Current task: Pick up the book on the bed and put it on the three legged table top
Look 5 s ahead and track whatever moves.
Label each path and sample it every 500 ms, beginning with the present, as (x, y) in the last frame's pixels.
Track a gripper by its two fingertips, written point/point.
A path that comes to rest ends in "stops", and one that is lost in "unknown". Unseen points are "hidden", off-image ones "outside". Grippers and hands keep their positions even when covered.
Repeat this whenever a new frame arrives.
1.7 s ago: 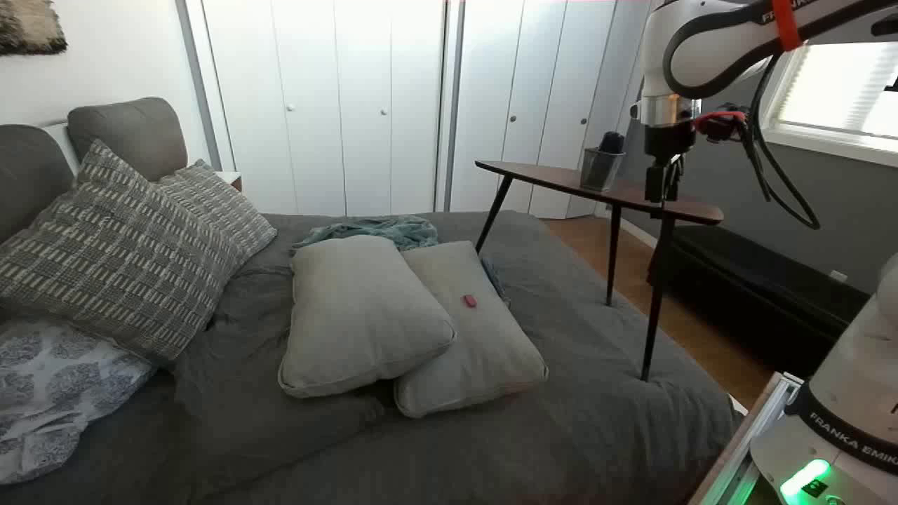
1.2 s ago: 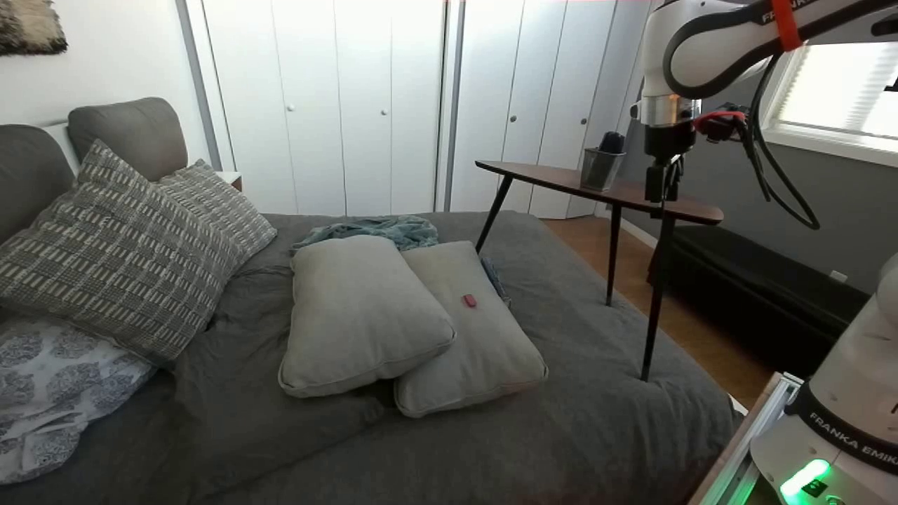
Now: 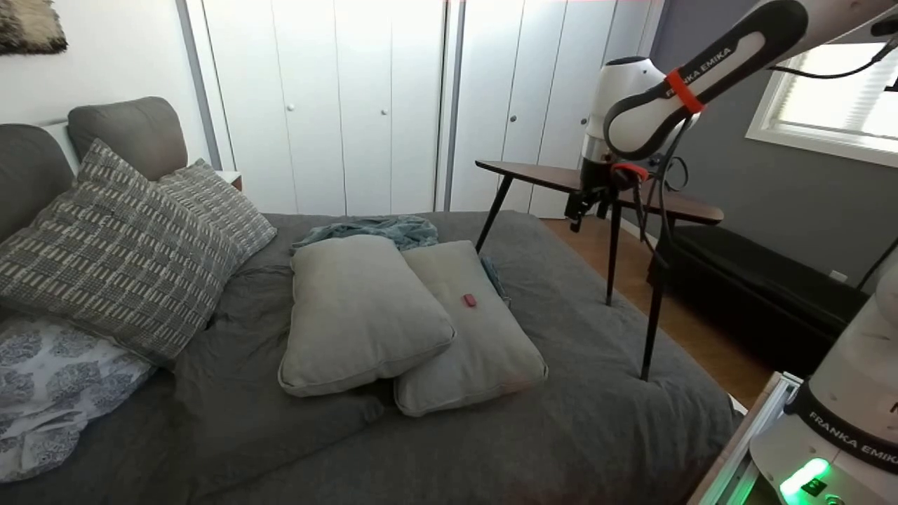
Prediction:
gripper: (600, 218)/(575, 230) (577, 223)/(552, 235) (575, 222)/(551, 234) (564, 232)/(537, 242) (543, 244)/(518, 256) (536, 258)/(513, 268) (534, 257)/(511, 267) (530, 258)/(507, 266) (524, 269)/(501, 274) (518, 279)/(495, 283) (520, 282)/(501, 285)

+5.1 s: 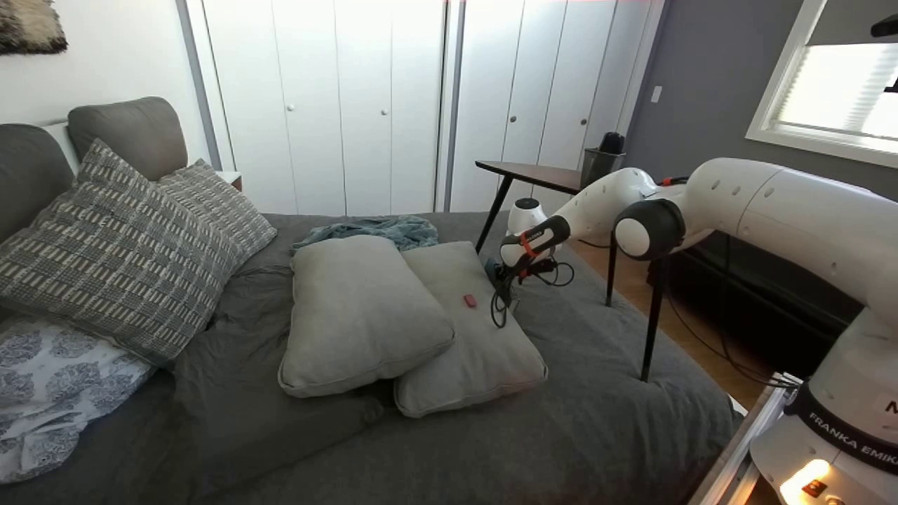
gripper: (519, 282)/(503, 284) (514, 283)/(510, 284) (506, 283)/(506, 283) (489, 283)/(488, 283) (494, 266)/(482, 268) (509, 268)/(488, 272) (518, 275)/(495, 279) (524, 275)/(501, 279) (523, 281)/(501, 283) (514, 291)/(501, 293) (513, 296)/(495, 298)

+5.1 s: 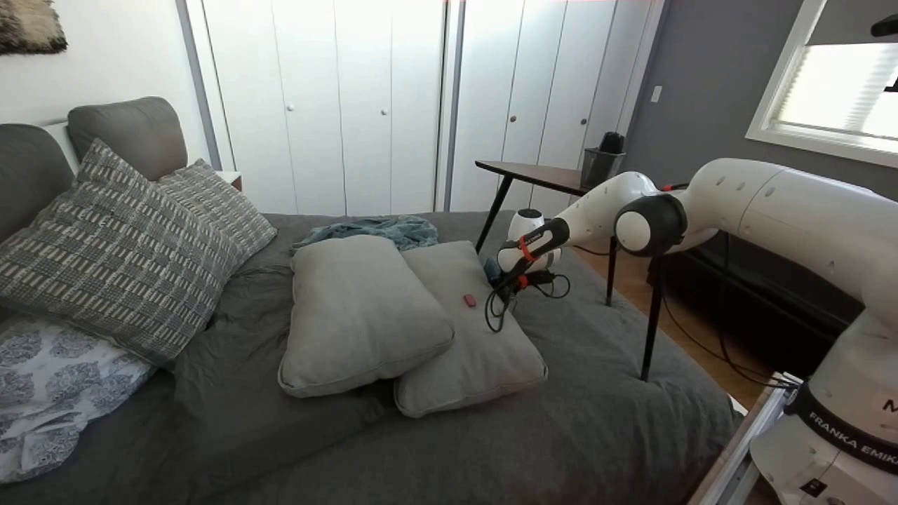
blue book: (500, 285) (498, 285) (495, 279) (491, 265) (484, 250) (465, 234) (449, 220) (449, 217) hidden hidden hidden
gripper: (513, 296)/(495, 299) (512, 303)/(504, 304) (506, 283)/(498, 285) (497, 247)/(489, 251) (478, 214)/(470, 219) (440, 186)/(434, 193) (436, 192)/(430, 200) (425, 188)/(420, 197) (416, 159)/(413, 170) (432, 120)/(431, 132) (472, 108)/(470, 120)

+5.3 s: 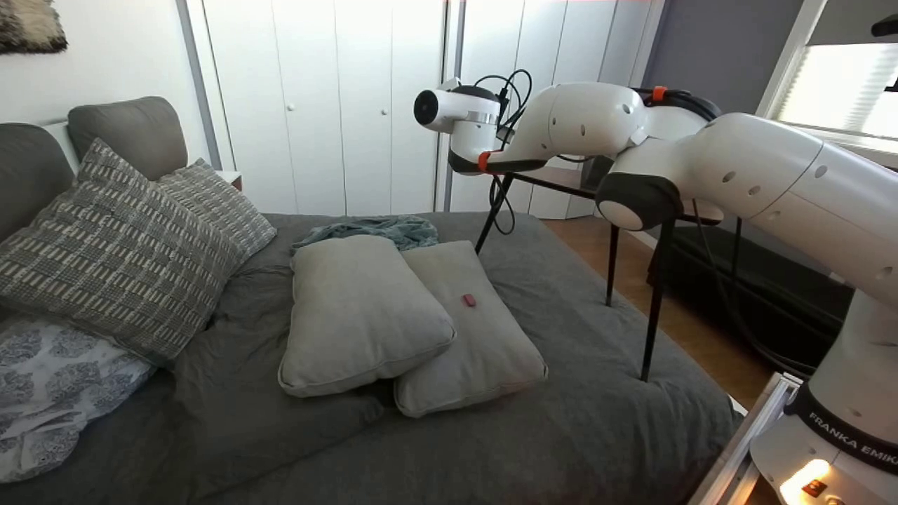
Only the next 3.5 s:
gripper: (487, 116)/(482, 127) (487, 129)/(483, 140) (506, 142)/(503, 153) (513, 149)/(511, 159) (501, 147)/(498, 157) (506, 144)/(500, 165) (522, 150)/(511, 176) (543, 156)/(528, 180)

